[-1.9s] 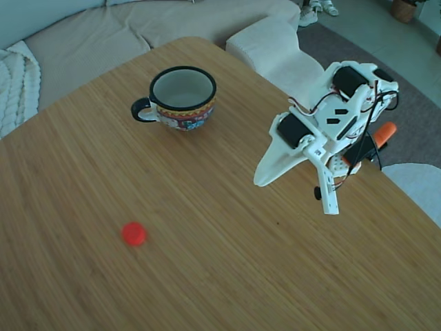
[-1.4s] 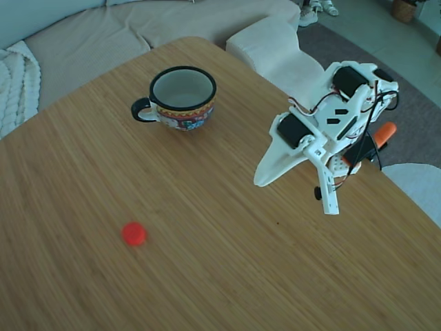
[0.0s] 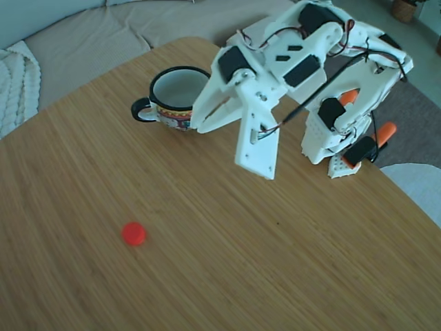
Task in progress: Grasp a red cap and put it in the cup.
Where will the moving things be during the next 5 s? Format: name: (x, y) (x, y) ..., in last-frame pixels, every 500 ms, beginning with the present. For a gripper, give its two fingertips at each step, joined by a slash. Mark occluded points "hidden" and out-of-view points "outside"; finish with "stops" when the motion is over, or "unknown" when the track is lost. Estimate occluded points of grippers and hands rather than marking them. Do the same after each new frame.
gripper: (194, 132)/(194, 131) (170, 142)/(170, 142) (146, 163)/(146, 163) (146, 212)/(143, 212) (145, 224)/(134, 225) (152, 216)/(110, 224) (157, 216)/(115, 226) (153, 222)/(113, 231) (157, 221)/(119, 231) stops

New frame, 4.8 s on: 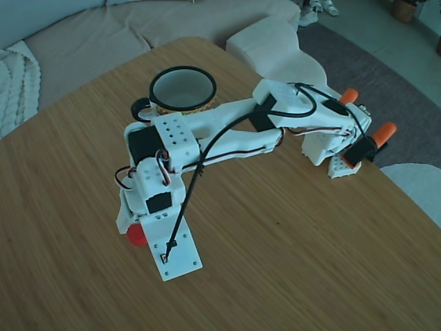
red cap: (139, 234) (142, 234) (150, 233) (150, 233) (151, 234) (151, 234) (150, 234) (150, 234) (151, 234) (152, 235) hidden
gripper: (161, 223)/(124, 233) (158, 223)/(128, 231) (159, 223)/(136, 230) (162, 220)/(137, 228) (166, 229)/(141, 238) (162, 226)/(137, 234) (157, 227)/(132, 235) (156, 225)/(131, 233) (162, 232)/(138, 240) (163, 230)/(138, 239) (160, 225)/(145, 230)

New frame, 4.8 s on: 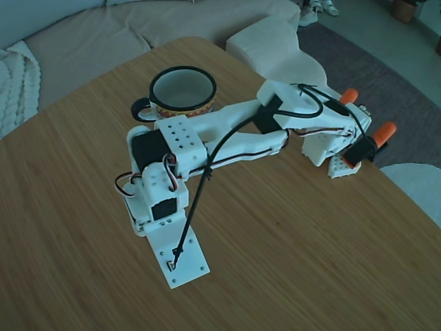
red cap: hidden hidden hidden (125, 129) (139, 83) (168, 94) (193, 102) (194, 97) hidden hidden hidden
gripper: (163, 230)/(148, 235) (159, 218)/(145, 222) (150, 200)/(133, 203) (126, 123)/(109, 119) (148, 88)/(130, 82) (184, 82)/(167, 76) (199, 110)/(183, 106) (198, 95)/(183, 89) (202, 78)/(189, 71) (195, 83)/(181, 76) (186, 81)/(173, 75)

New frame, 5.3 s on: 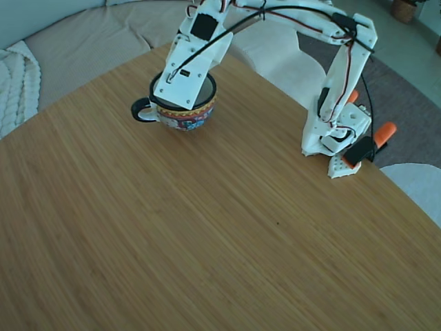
red cap: hidden hidden (195, 108) hidden (183, 112) stops
gripper: (184, 79)/(171, 73) (184, 80)/(169, 72) (184, 79)/(155, 65) (177, 79)/(146, 63) (199, 101)/(161, 87) (232, 97)/(198, 76) (273, 119)/(264, 113) (281, 130)/(280, 130) (272, 153)/(271, 152) (258, 172)/(257, 172) (257, 178)/(256, 178)

